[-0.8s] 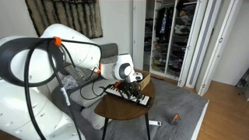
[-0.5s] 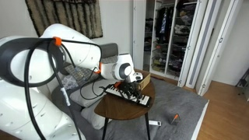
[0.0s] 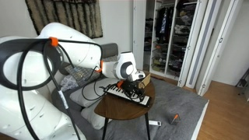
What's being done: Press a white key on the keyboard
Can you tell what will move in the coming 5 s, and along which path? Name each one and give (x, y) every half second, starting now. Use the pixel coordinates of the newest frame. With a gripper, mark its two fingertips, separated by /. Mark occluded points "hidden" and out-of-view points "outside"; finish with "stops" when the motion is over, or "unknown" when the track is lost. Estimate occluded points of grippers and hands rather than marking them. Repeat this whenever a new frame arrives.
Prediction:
gripper: (141, 101)/(131, 97) (139, 101)/(133, 98) (137, 98)/(136, 98) (136, 98)/(136, 98) (136, 99)/(136, 99) (136, 100)/(135, 100) (135, 100)/(135, 100) (135, 100)/(135, 100) (136, 99)/(136, 99) (137, 95)/(137, 95) (141, 92)/(135, 91)

